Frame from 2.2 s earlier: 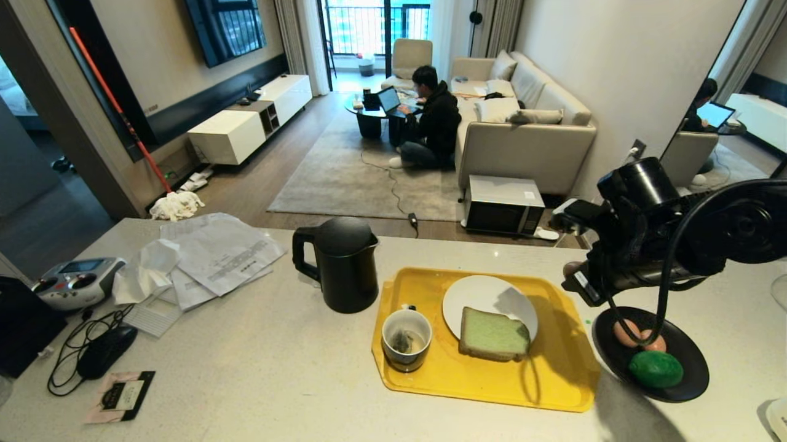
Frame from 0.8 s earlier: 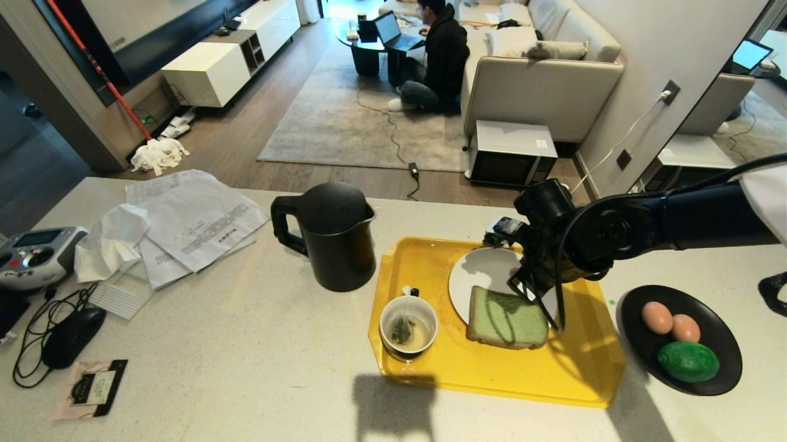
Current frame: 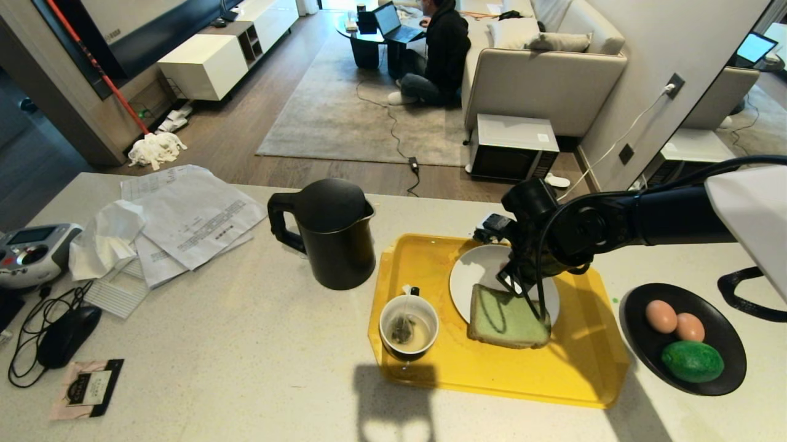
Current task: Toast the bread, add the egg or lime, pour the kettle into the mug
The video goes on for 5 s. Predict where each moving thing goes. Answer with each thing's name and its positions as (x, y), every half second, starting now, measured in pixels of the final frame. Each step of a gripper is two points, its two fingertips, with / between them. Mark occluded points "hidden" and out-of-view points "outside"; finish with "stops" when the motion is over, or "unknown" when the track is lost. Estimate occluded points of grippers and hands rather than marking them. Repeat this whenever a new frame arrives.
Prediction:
robot's right gripper: (506, 279)/(520, 264) (503, 281)/(517, 266) (498, 289)/(522, 263) (505, 279)/(539, 247) (546, 235)/(591, 211) (730, 168)/(732, 168) outside outside outside outside outside

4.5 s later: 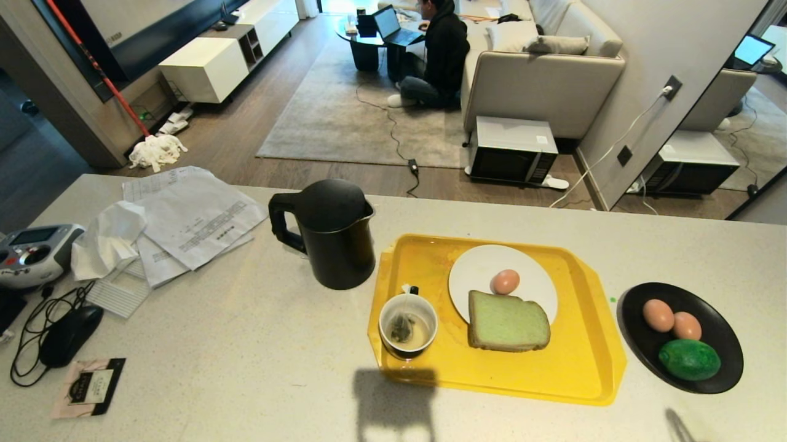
black electric kettle: (331, 232) (331, 232) (331, 232) (331, 232) (331, 232) (331, 232) (331, 232) (331, 232) (331, 232) (334, 240) (338, 249)

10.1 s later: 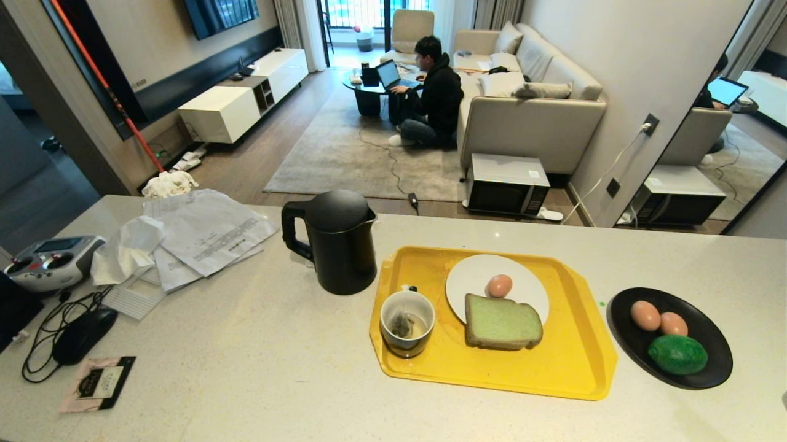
brown egg: (499, 286) (493, 285) (488, 285) (458, 281) (439, 281) (434, 281) (435, 277) (436, 270) stops
black electric kettle: (337, 241) (330, 242) (326, 243) (290, 251) (266, 258) (259, 260) (258, 257) (253, 249) (251, 244) stops

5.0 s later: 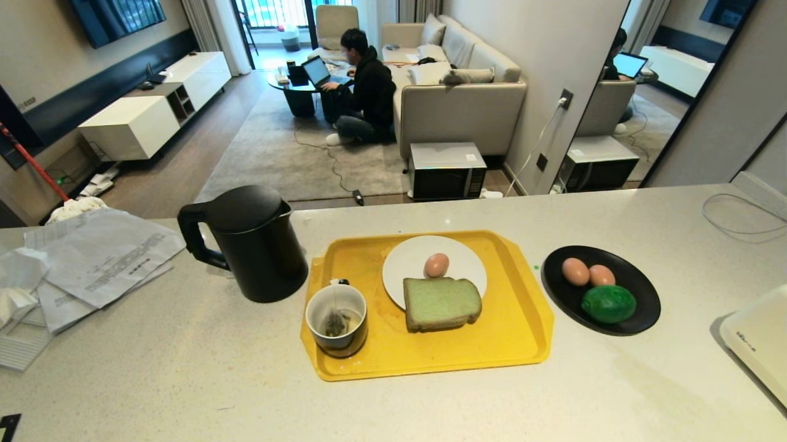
brown egg: (437, 265) (462, 265) (464, 263) (464, 263) (464, 263) (464, 263) (464, 263) (464, 261) (465, 254) (468, 243) (470, 238)
black electric kettle: (251, 243) (280, 242) (283, 239) (283, 239) (283, 239) (283, 239) (283, 239) (282, 238) (279, 229) (275, 216) (273, 210)

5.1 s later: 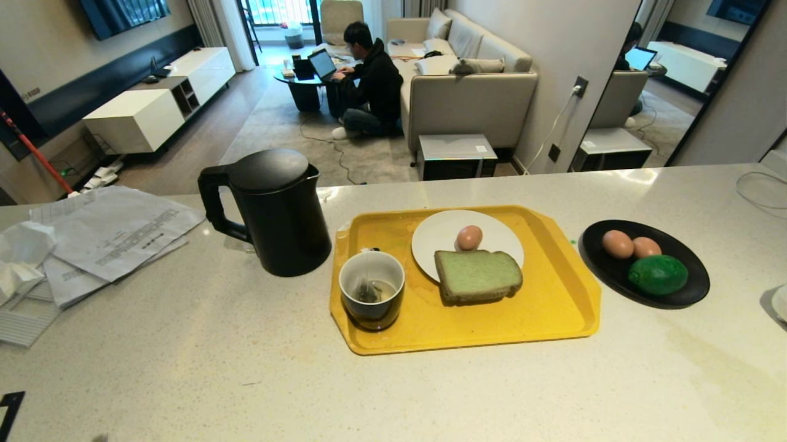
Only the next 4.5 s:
robot's left gripper: outside (61, 216)/(63, 216) (101, 250)/(151, 252) (131, 231)/(190, 231) (155, 229)/(214, 230) (176, 213)/(232, 217) (191, 204)/(243, 209) (201, 197)/(252, 204) (199, 189)/(251, 196) (203, 186)/(254, 192)

